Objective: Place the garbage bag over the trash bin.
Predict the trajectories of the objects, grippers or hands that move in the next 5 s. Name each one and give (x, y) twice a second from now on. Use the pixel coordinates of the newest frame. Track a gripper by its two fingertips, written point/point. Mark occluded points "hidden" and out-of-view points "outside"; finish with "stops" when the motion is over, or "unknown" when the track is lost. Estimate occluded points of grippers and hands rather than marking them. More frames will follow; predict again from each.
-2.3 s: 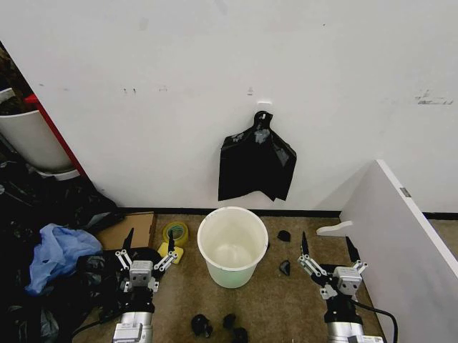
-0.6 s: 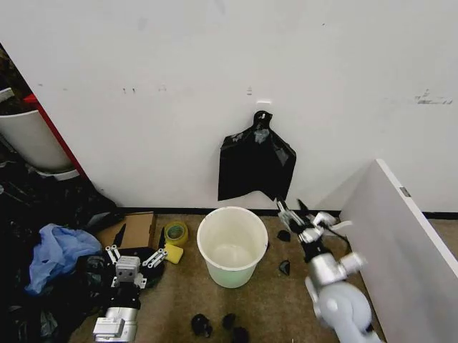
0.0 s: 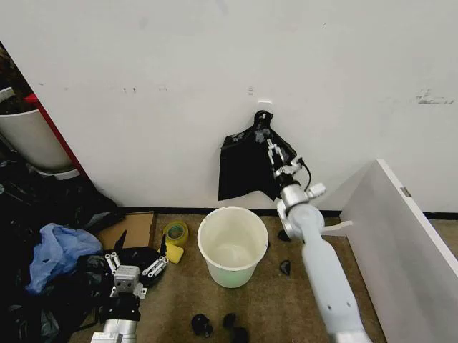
black garbage bag: (257, 160) (257, 160) (256, 160) (255, 162) (257, 173) (260, 184) (262, 191) (258, 183) stops
robot's left gripper: (127, 234)/(164, 237) (126, 234)/(163, 236) (126, 234)/(164, 237) (127, 234)/(164, 236) (133, 234)/(169, 236) (134, 232)/(169, 235) (136, 232)/(171, 235) (159, 207)/(193, 218) (202, 173)/(228, 192) (225, 178)/(242, 198) (241, 189)/(254, 207)
robot's right gripper: (268, 149)/(266, 134) (264, 141)/(262, 129) (263, 136)/(262, 133) (261, 140)/(261, 140) (253, 202)/(253, 202) (244, 247)/(244, 247) (237, 275)/(237, 275) (254, 238)/(254, 238) (253, 232)/(253, 232) (253, 231)/(253, 231) (255, 225)/(255, 225)

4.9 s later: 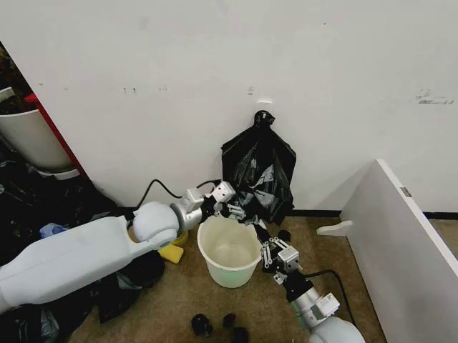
black garbage bag: (260, 182) (262, 180) (250, 179) (235, 179) (237, 182) (236, 182) (236, 186) (235, 196) (235, 205) (232, 218) (228, 233)
robot's left gripper: (239, 185)/(254, 205) (244, 193)/(249, 198) (233, 179)/(233, 180) (226, 182)/(226, 182) (226, 184)/(226, 184) (224, 185)/(224, 186) (214, 181)/(214, 181) (208, 175)/(208, 175) (204, 182)/(204, 182) (202, 212)/(202, 212) (192, 237)/(192, 237)
robot's right gripper: (255, 226)/(255, 226) (256, 223)/(255, 223) (262, 220)/(262, 220) (277, 199)/(261, 205) (264, 195)/(245, 209) (259, 196)/(253, 202) (257, 188)/(257, 188) (254, 185)/(254, 185) (255, 196)/(255, 196) (252, 221)/(252, 221) (264, 255)/(264, 255)

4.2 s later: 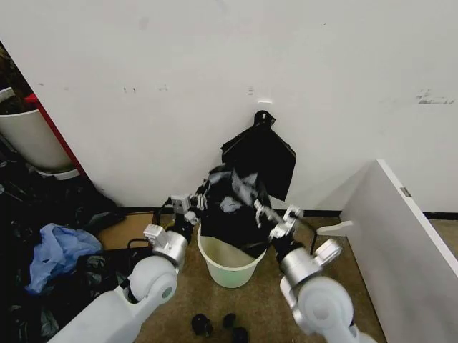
black garbage bag: (235, 209) (231, 224) (226, 239) (224, 251) (222, 256) (219, 255) stops
robot's left gripper: (208, 181)/(208, 181) (200, 224)/(200, 224) (188, 246)/(188, 246) (186, 257)/(186, 257) (185, 253)/(185, 253) (176, 244)/(183, 245) (168, 272)/(190, 277) (167, 271)/(195, 275) (169, 273)/(198, 275) (169, 276)/(199, 278) (172, 274)/(202, 276)
robot's right gripper: (254, 190)/(254, 190) (258, 236)/(258, 236) (264, 265)/(264, 265) (263, 274)/(263, 274) (262, 272)/(261, 272) (267, 271)/(259, 271) (279, 275)/(256, 277) (286, 252)/(260, 255) (277, 217)/(259, 226) (261, 213)/(247, 222) (251, 216)/(246, 220)

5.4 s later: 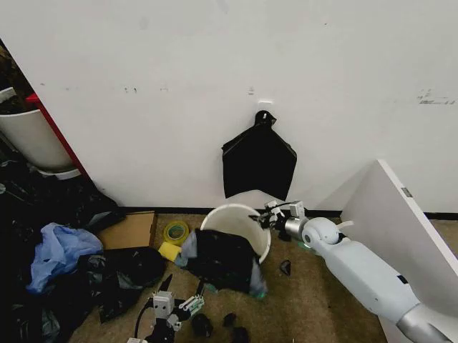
black garbage bag: (222, 262) (223, 269) (214, 263) (218, 254) (220, 256) (218, 258) (218, 258) (218, 258) (220, 257) (224, 254) (224, 254)
white plastic trash bin: (235, 245) (241, 251) (238, 255) (243, 257) stops
robot's left gripper: (173, 278)/(202, 279) (174, 275)/(204, 276) (174, 273)/(203, 274) (173, 269)/(202, 270) (172, 269)/(201, 270) (173, 271)/(201, 271) (169, 273)/(198, 273) (171, 274)/(200, 274) (178, 268)/(206, 268) (182, 256)/(209, 257) (203, 254)/(228, 254)
robot's right gripper: (251, 213)/(251, 214) (265, 229)/(265, 229) (269, 242)/(268, 242) (273, 249)/(273, 249) (288, 247)/(279, 243) (271, 221)/(246, 226) (233, 232)/(208, 246) (233, 228)/(220, 234) (238, 231)/(238, 231) (249, 232)/(249, 232) (246, 235)/(246, 235)

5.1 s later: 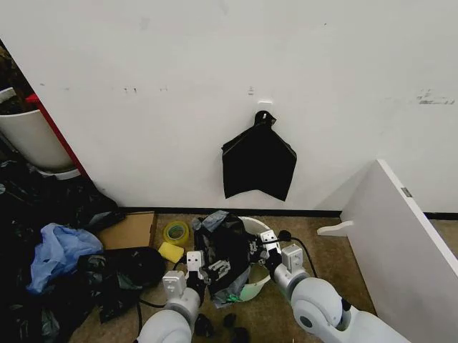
black garbage bag: (223, 254) (223, 254) (223, 255) (223, 254) (223, 253) (224, 246) (226, 240) (225, 242) (225, 244) (227, 247) (230, 250)
white plastic trash bin: (244, 259) (244, 259) (244, 259) (244, 259) (243, 258) (236, 253) (225, 245) (224, 246) (224, 247) (226, 250) (229, 254)
robot's left gripper: (203, 255)/(228, 254) (199, 258)/(225, 254) (205, 254)/(228, 250) (209, 256)/(222, 254) (213, 257)/(214, 257) (201, 245)/(201, 245) (191, 242)/(192, 242) (187, 242)/(188, 242) (188, 243)/(188, 243) (191, 247)/(191, 246) (194, 249)/(194, 249)
robot's right gripper: (246, 236)/(246, 236) (247, 237)/(247, 237) (243, 239)/(243, 239) (244, 239)/(244, 239) (245, 239)/(245, 239) (253, 228)/(253, 228) (273, 215)/(273, 215) (275, 218)/(273, 219) (266, 215)/(253, 229) (248, 215)/(237, 243) (240, 217)/(232, 241)

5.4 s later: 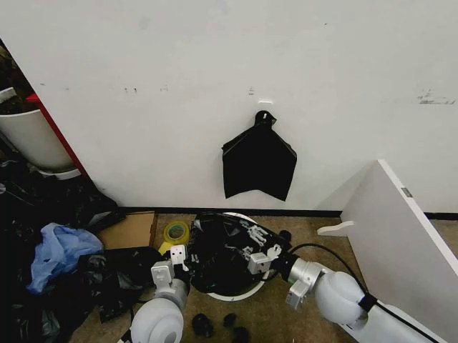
black garbage bag: (232, 252) (229, 254) (236, 247) (240, 248) (240, 247) (238, 246) (236, 244) (237, 244) (236, 244) (229, 242) (222, 241)
white plastic trash bin: (230, 257) (230, 259) (233, 262) (236, 258) (236, 257) (236, 256) (236, 255) (237, 256) (235, 255) (231, 250) (229, 244)
robot's left gripper: (195, 250)/(195, 250) (196, 249)/(196, 249) (197, 243)/(198, 243) (203, 234)/(204, 234) (201, 234)/(201, 234) (193, 231)/(193, 231) (200, 235)/(200, 235) (203, 235)/(203, 235) (202, 234)/(202, 234) (194, 235)/(194, 235) (192, 234)/(192, 234)
robot's right gripper: (235, 226)/(232, 237) (232, 234)/(232, 234) (247, 203)/(247, 203) (269, 207)/(269, 208) (271, 200)/(266, 202) (245, 227)/(227, 241) (247, 247)/(224, 265) (249, 253)/(237, 261) (243, 260)/(243, 261) (227, 274)/(227, 274) (239, 288)/(239, 288)

